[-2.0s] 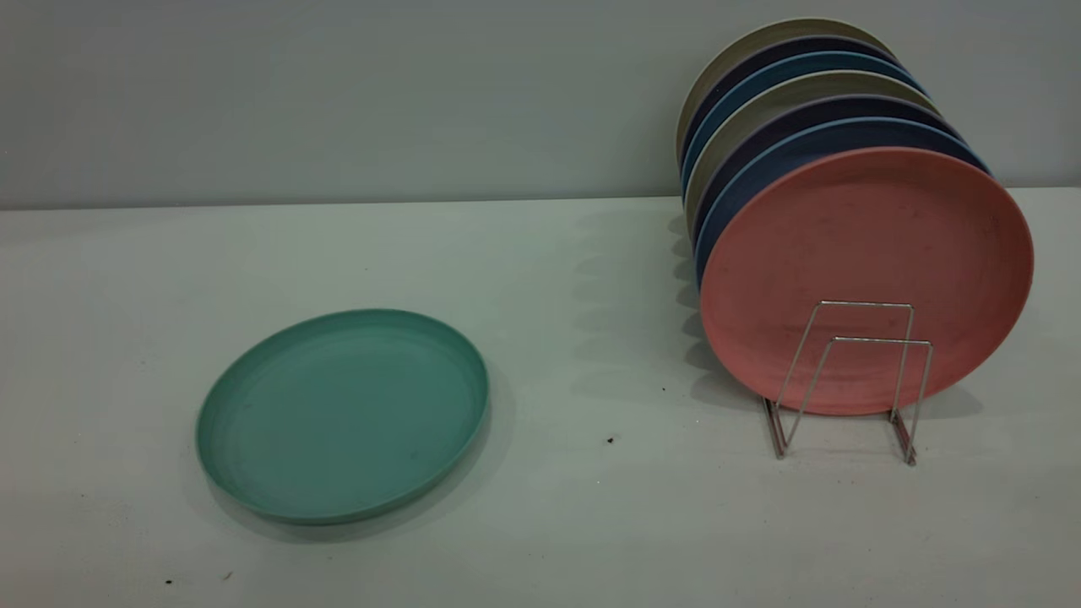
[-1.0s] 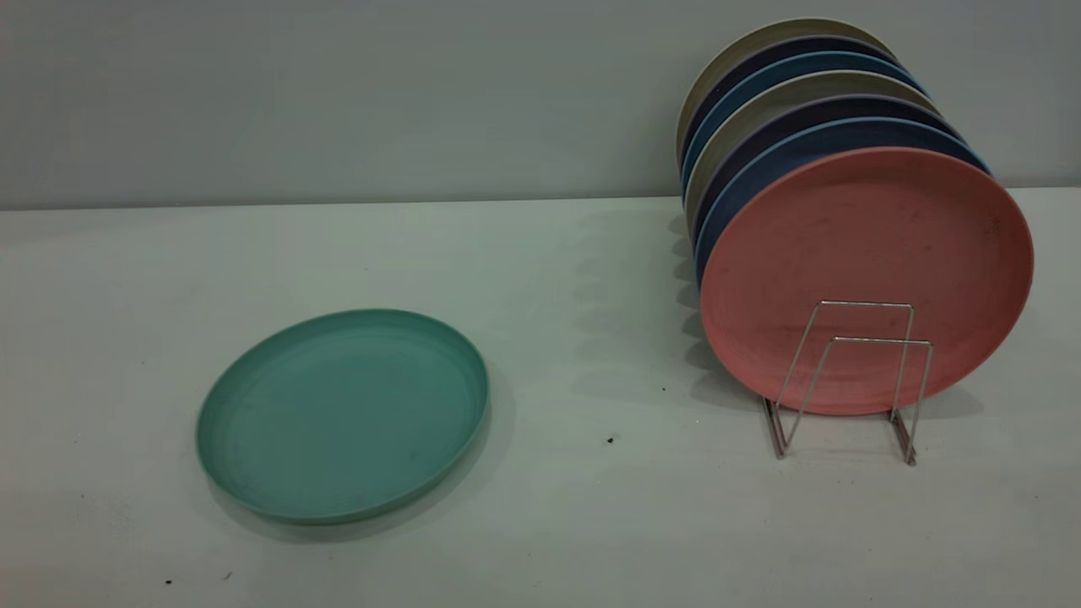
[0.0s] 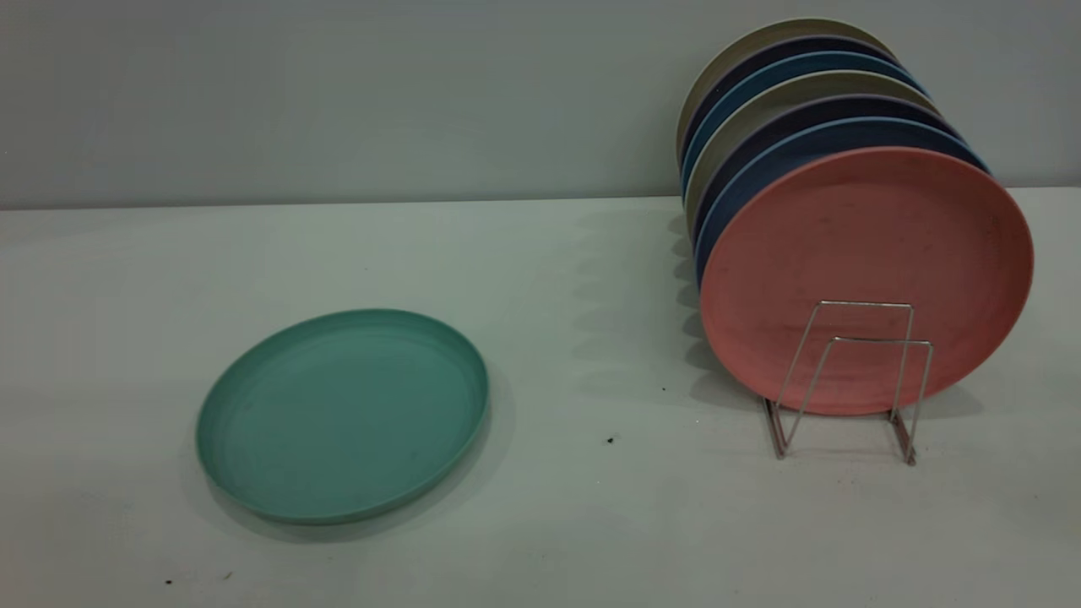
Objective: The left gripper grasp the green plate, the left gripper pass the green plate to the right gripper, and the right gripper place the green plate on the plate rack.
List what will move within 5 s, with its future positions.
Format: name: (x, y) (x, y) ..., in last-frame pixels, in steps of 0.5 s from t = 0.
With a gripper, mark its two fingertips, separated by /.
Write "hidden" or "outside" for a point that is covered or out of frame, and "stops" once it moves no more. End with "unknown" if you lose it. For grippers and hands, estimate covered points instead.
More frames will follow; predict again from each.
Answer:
green plate: (343, 415) (343, 415) (343, 415) (343, 415) (343, 415) (343, 415) (344, 416) (354, 387) (388, 310) (400, 295) (437, 240)
robot's left gripper: outside outside outside/(42, 261) (69, 370)/(144, 355) (169, 410)/(223, 393) (216, 431)/(255, 419) (236, 420)/(241, 419) (239, 347)/(241, 348) (306, 228)/(306, 228) (317, 222)/(318, 223) (341, 181)/(341, 182)
robot's right gripper: outside outside (795, 150)/(856, 151) (562, 224)/(628, 221) (562, 238)/(627, 234) (562, 247)/(628, 243) (564, 271)/(631, 270) (565, 277)/(625, 280) (551, 216)/(600, 220) (552, 212)/(600, 211) (542, 198)/(588, 202)

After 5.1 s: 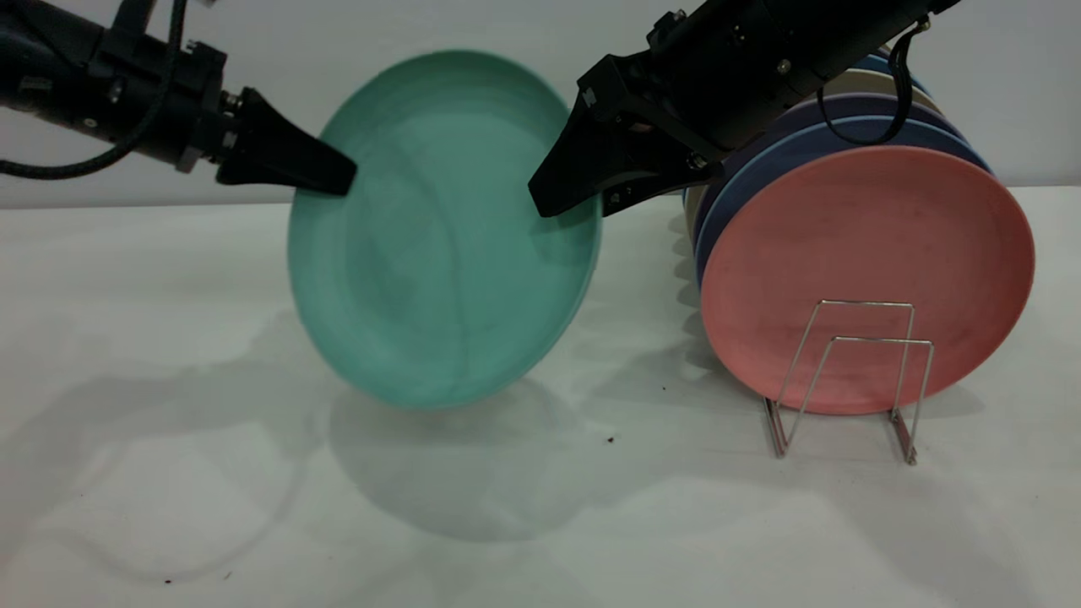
green plate: (444, 230) (470, 230) (495, 231) (507, 242) (553, 258) (649, 241) (789, 182) (884, 156) (879, 179) (878, 192) (884, 181)
robot's left gripper: (348, 176)/(349, 177) (405, 174)/(406, 175) (407, 169)/(408, 170) (397, 155)/(420, 160) (376, 58)/(392, 57) (314, 44)/(329, 50) (299, 67)/(318, 72) stops
robot's right gripper: (542, 197)/(587, 201) (554, 199)/(575, 201) (566, 203)/(580, 203) (569, 205)/(581, 204) (607, 232)/(617, 227) (682, 185)/(687, 174) (823, 105)/(822, 89) (911, 95)/(910, 79) (901, 114)/(900, 98) (899, 132)/(898, 115) (922, 23)/(923, 5)

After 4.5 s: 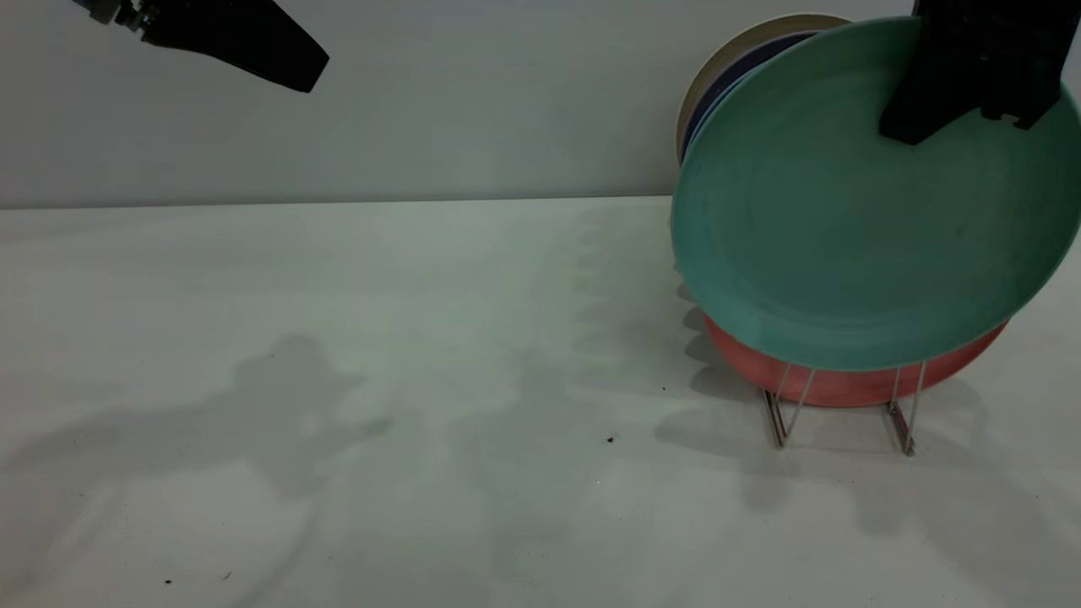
green plate: (878, 193) (885, 181) (891, 169) (888, 193) (879, 242) (870, 291) (867, 312) stops
robot's left gripper: (298, 66)/(318, 72) (298, 66)/(318, 72) (298, 66)/(318, 72) (298, 67)/(318, 71) (298, 67)/(318, 71) (298, 67)/(318, 71) (298, 67)/(318, 70) outside outside outside outside
robot's right gripper: (899, 131)/(898, 115) (922, 28)/(923, 9) (923, 96)/(924, 78) (906, 148)/(906, 130) (888, 175)/(889, 158) (883, 191)/(889, 147) (889, 167)/(901, 112) outside outside outside outside

